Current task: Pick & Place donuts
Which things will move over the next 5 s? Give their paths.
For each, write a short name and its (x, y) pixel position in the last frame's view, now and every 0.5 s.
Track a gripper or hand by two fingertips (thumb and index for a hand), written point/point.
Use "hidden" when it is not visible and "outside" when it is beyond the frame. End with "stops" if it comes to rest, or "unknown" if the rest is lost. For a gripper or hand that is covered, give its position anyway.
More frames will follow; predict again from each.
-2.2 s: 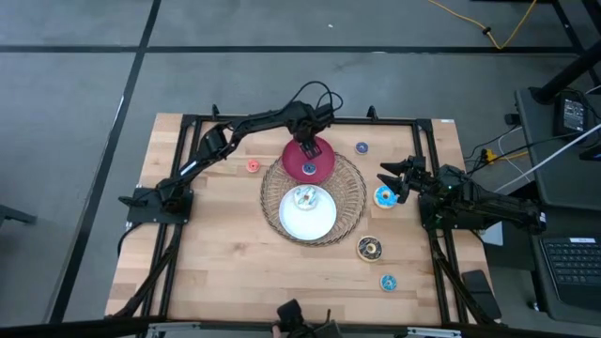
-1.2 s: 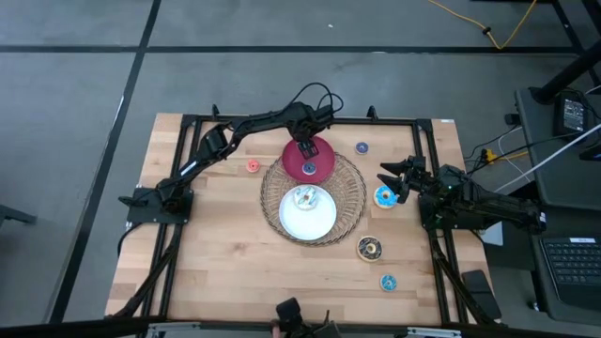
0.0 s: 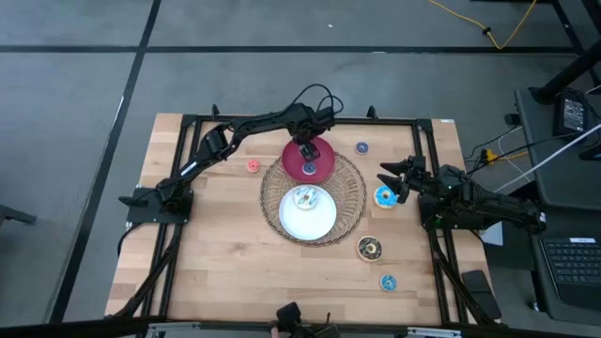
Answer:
robot's left gripper: (299, 137)/(306, 150) (298, 137)/(305, 149) (291, 129)/(297, 141) (293, 131)/(299, 143) (293, 134)/(299, 146) (299, 140)/(304, 153) (307, 156)/(310, 170) (314, 174)/(318, 187) (312, 170)/(318, 182) (315, 156)/(321, 169) (311, 140)/(317, 153)
robot's right gripper: (377, 175)/(380, 165) (377, 175)/(380, 165) (377, 175)/(380, 165) (377, 175)/(380, 165) (377, 175)/(380, 165) (377, 175)/(380, 165) (377, 175)/(380, 165) (377, 174)/(380, 165) (379, 170)/(380, 164) (370, 165)/(371, 166) (343, 148)/(348, 149)

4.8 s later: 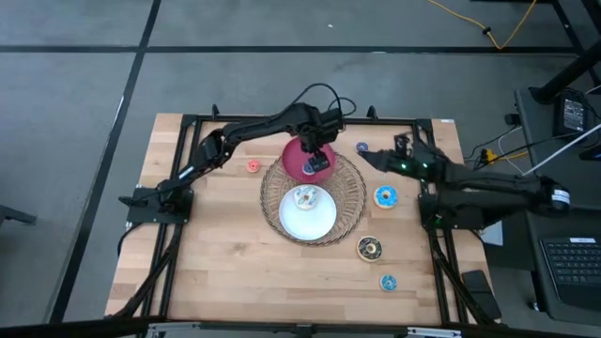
small light blue donut: hidden hidden hidden (297, 137) (298, 137) (301, 137) (304, 138) (313, 142) (323, 153) (322, 159) (323, 162)
robot's left gripper: (313, 148)/(318, 161) (308, 129)/(313, 142) (298, 117)/(302, 130) (297, 120)/(301, 133) (299, 122)/(302, 135) (300, 123)/(304, 136) (296, 121)/(301, 134) (288, 110)/(296, 125) (286, 105)/(294, 118) stops
robot's right gripper: (357, 152)/(361, 152) (322, 142)/(328, 144) (307, 132)/(314, 134) (302, 131)/(309, 132) (304, 132)/(308, 133) (306, 132)/(306, 132) (307, 134)/(308, 134) (319, 139)/(319, 139) (328, 146)/(328, 146) (325, 157)/(325, 157) (324, 160)/(328, 160)

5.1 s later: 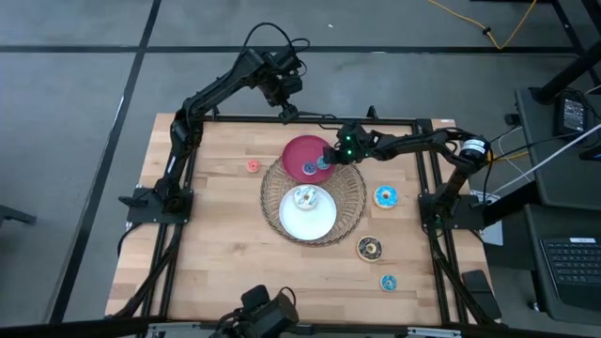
robot's left gripper: (284, 105)/(292, 119) (274, 101)/(285, 115) (269, 113)/(282, 127) (262, 129)/(277, 141) (249, 146)/(265, 154) (245, 155)/(261, 159) (244, 163)/(259, 164) (245, 164)/(258, 163) (248, 166)/(260, 165) (251, 163)/(263, 162) (255, 165)/(266, 165)
robot's right gripper: (323, 160)/(328, 160) (322, 154)/(330, 154) (322, 149)/(329, 147) (321, 151)/(327, 149) stops

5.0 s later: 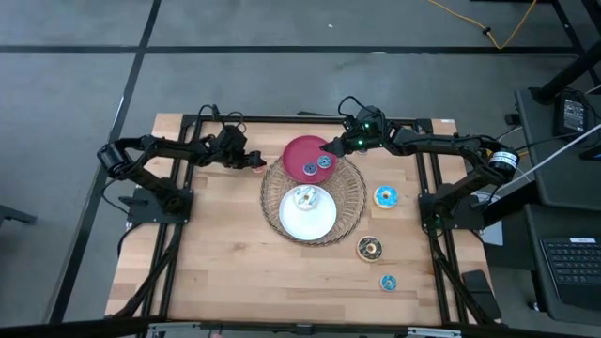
small pink donut: (258, 166) (260, 167) (262, 167) (263, 164) (263, 154) (268, 149) (281, 147) (297, 145) (307, 145) (313, 147) (313, 148)
human hand: outside outside outside outside outside outside outside (242, 315)/(251, 302) (254, 310)/(263, 298) (268, 307)/(276, 294) (271, 306)/(280, 294)
robot's left gripper: (255, 165)/(266, 165) (256, 167)/(264, 166) (258, 167)/(262, 167) (260, 163)/(260, 163) (260, 153)/(260, 153) (263, 150)/(263, 150) (281, 143)/(281, 143) (297, 140)/(297, 140) (306, 140)/(306, 140) (313, 145)/(313, 145) (314, 145)/(314, 145)

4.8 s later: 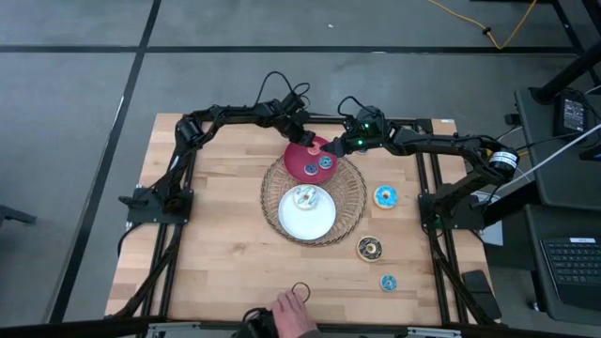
robot's left gripper: (313, 146)/(313, 146) (314, 146)/(314, 146) (312, 145)/(313, 145) (312, 145)/(318, 145) (308, 141)/(314, 141) (297, 131)/(303, 133) (273, 138)/(280, 146) (247, 155)/(254, 164) (231, 159)/(240, 165) (227, 154)/(236, 161) (226, 147)/(235, 156)

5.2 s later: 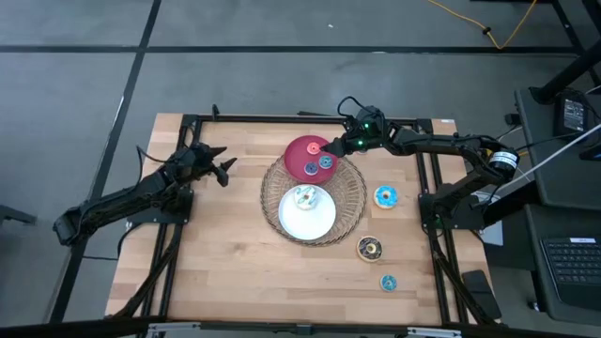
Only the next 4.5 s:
robot's left gripper: (227, 148)/(236, 158) (225, 142)/(234, 152) (219, 135)/(228, 146) stops
robot's right gripper: (320, 149)/(325, 146) (320, 149)/(325, 146) (320, 149)/(325, 146) (320, 149)/(325, 147) (320, 148)/(325, 146) (321, 153)/(325, 150) (338, 152)/(345, 147) (362, 136)/(372, 134) (367, 140)/(377, 139) (361, 148)/(371, 146)

